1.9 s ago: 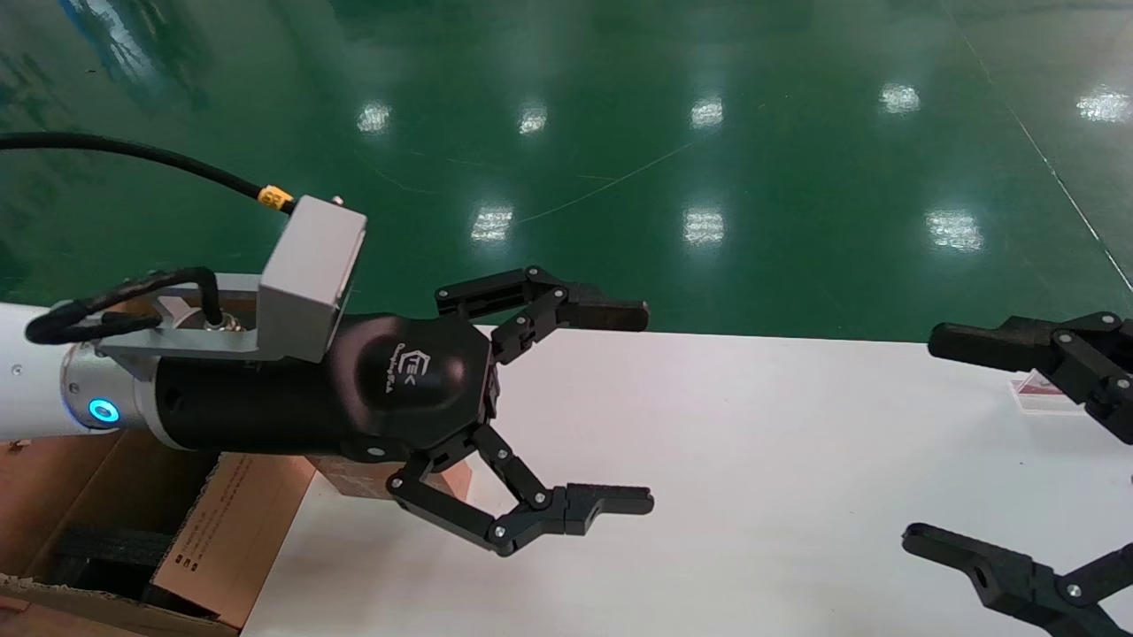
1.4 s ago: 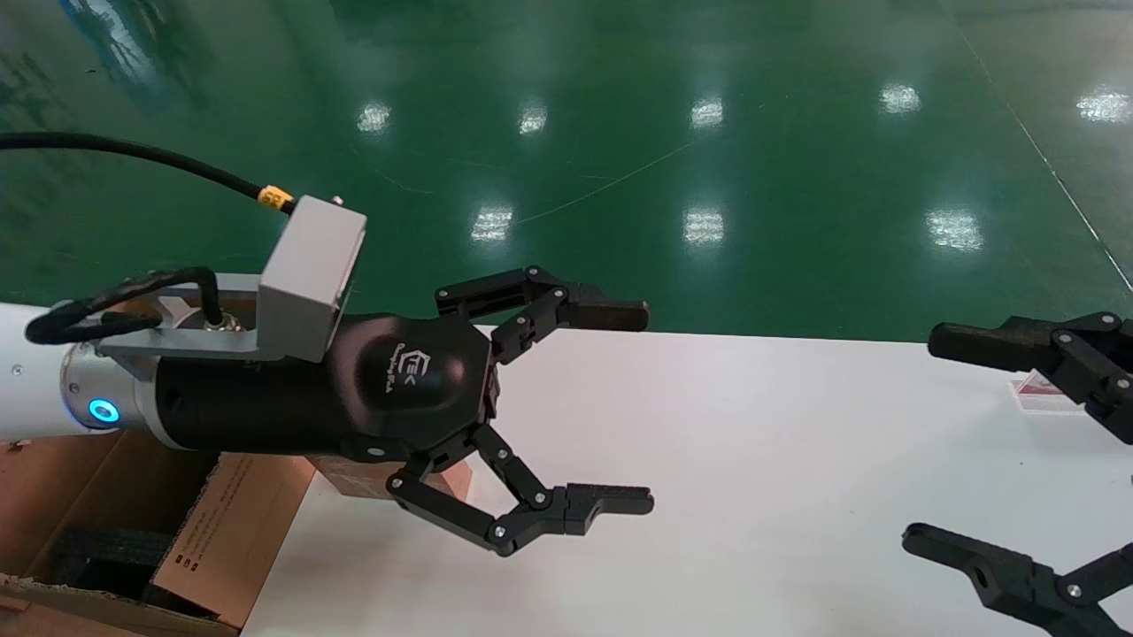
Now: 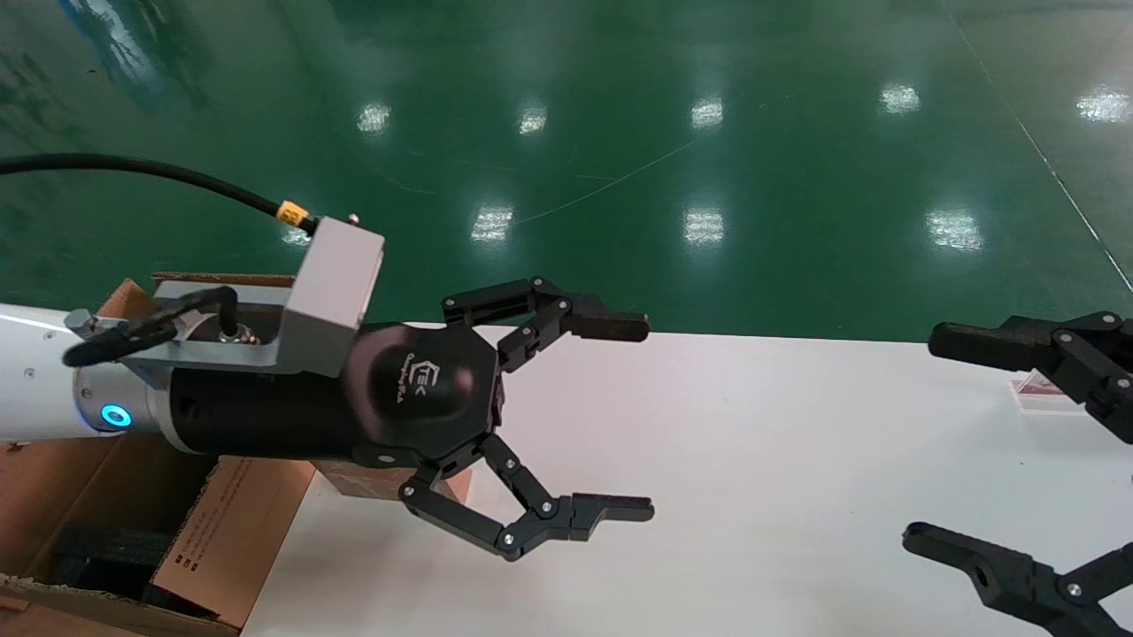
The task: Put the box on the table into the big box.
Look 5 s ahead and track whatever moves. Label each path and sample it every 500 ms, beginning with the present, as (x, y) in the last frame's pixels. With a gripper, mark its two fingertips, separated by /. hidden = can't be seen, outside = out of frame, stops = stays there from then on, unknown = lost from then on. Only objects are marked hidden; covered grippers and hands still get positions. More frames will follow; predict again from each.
small brown cardboard box: (374, 434) (374, 434) (374, 434) (374, 434) (374, 434) (374, 434) (374, 434) (374, 434) (374, 429) (374, 405) (381, 301)
left gripper: (646, 327)/(651, 510) (550, 330)/(555, 485) (454, 332)/(459, 460) (358, 334)/(363, 435) (335, 334)/(339, 428) (340, 344)/(343, 432) (347, 340)/(350, 429) (348, 350)/(349, 430) (349, 359)/(350, 427) (351, 368)/(356, 405) (340, 260)/(363, 294)
right gripper: (929, 340)/(905, 538) (929, 340)/(905, 538) (929, 340)/(905, 538) (929, 340)/(905, 538) (929, 340)/(905, 538) (929, 340)/(905, 538) (928, 340)/(903, 536) (922, 344)/(897, 526) (912, 352)/(889, 509) (889, 379)/(875, 462) (882, 410)/(878, 430)

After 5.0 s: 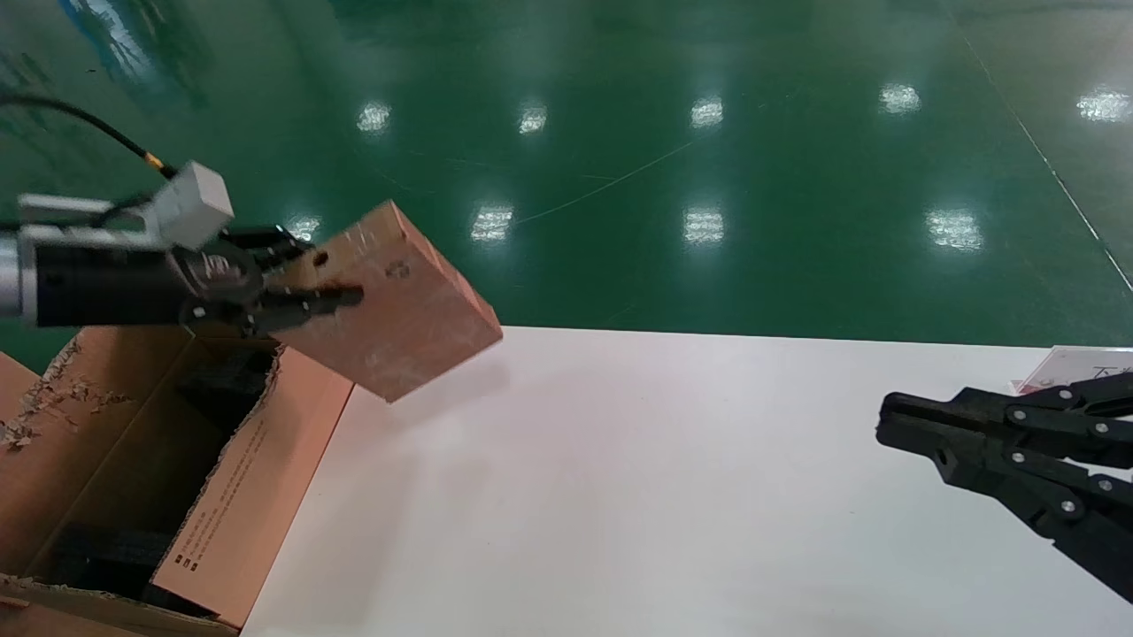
small brown cardboard box: (381, 301) (310, 252) (204, 235) (129, 285) (134, 359) (118, 402) (90, 419) (90, 430) (104, 433) stops
left gripper: (340, 260)/(363, 294) (268, 206)/(289, 234) (161, 189)/(182, 213) (90, 239)/(108, 263) (102, 315)/(115, 335) (95, 357)/(107, 378) (76, 376)/(89, 397) (78, 390)/(90, 411) (92, 395)/(106, 414) stops

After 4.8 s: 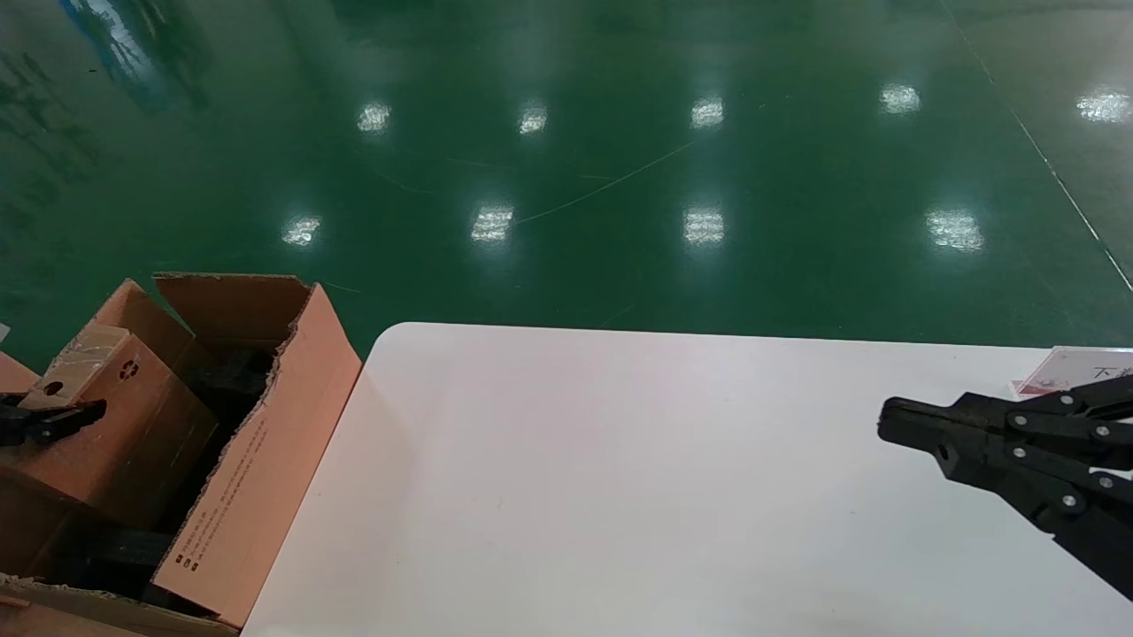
small brown cardboard box: (106, 426) (101, 430) (96, 434) (102, 441) (109, 448) (116, 452) (125, 453) (133, 454) (150, 462) (176, 477) (177, 476)
left gripper: (94, 387)/(106, 407) (88, 391)/(101, 412) (85, 389)/(99, 416) (88, 397)/(105, 425) (91, 404)/(111, 434) (95, 409)/(120, 439) (100, 412)/(131, 443) (105, 415)/(141, 447) (93, 412)/(151, 441) (108, 369)/(184, 395) (193, 285)/(259, 322)
right gripper: (882, 414)/(880, 425) (885, 387)/(875, 451) (906, 356)/(883, 503) (916, 349)/(892, 517) (926, 342)/(901, 532) stops

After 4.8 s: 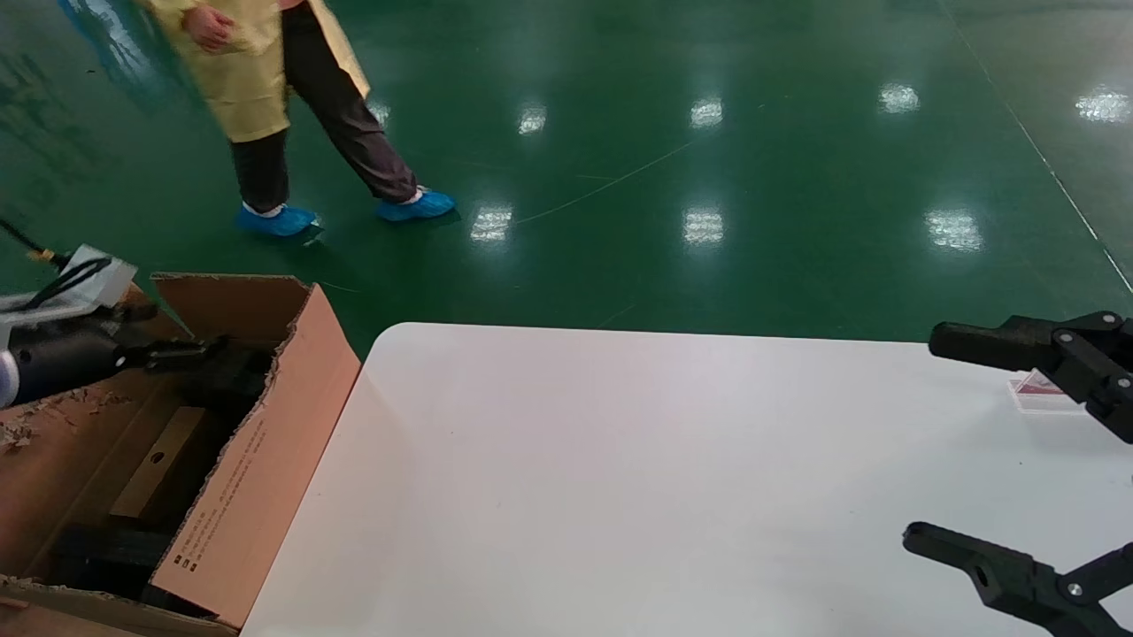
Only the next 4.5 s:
left gripper: (159, 310)/(228, 343) (244, 249)/(306, 290) (323, 194)/(378, 245) (400, 159)/(449, 224) (509, 186)/(543, 284) (643, 303)/(648, 480) (657, 331)/(659, 526) (648, 318)/(653, 504) stops

